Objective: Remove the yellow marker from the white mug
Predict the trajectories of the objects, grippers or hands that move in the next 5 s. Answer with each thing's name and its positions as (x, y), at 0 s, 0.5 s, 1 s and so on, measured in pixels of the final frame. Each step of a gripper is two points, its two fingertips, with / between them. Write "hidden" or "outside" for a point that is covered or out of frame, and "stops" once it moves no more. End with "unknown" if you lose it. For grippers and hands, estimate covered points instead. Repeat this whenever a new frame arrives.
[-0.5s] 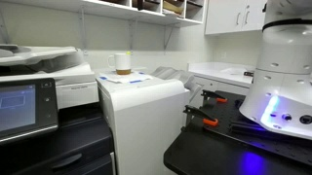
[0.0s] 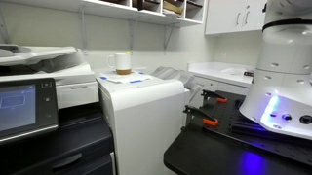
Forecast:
yellow marker: (124, 62) (124, 62) (124, 62) (124, 62) (124, 62) (124, 62) (124, 62) (124, 62) (124, 62) (123, 59) (119, 51)
gripper: (139, 10)/(122, 2) (138, 27)/(129, 23) (132, 36)/(127, 37) (132, 37)/(127, 37) (129, 43)/(127, 43) (125, 49)/(124, 49) (124, 52)/(123, 51) (125, 55)/(124, 55) (127, 56)/(126, 56) (127, 56)/(128, 56) (122, 45)/(122, 45)

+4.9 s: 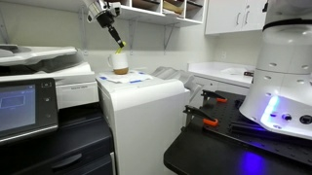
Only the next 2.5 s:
yellow marker: (119, 52) (122, 47) (126, 41) (126, 59) (127, 73) (130, 78)
gripper: (123, 47)/(123, 47) (125, 27)/(125, 26) (130, 35)/(131, 33) (130, 52)/(132, 51) (127, 53)/(131, 50) (128, 41)/(134, 35)

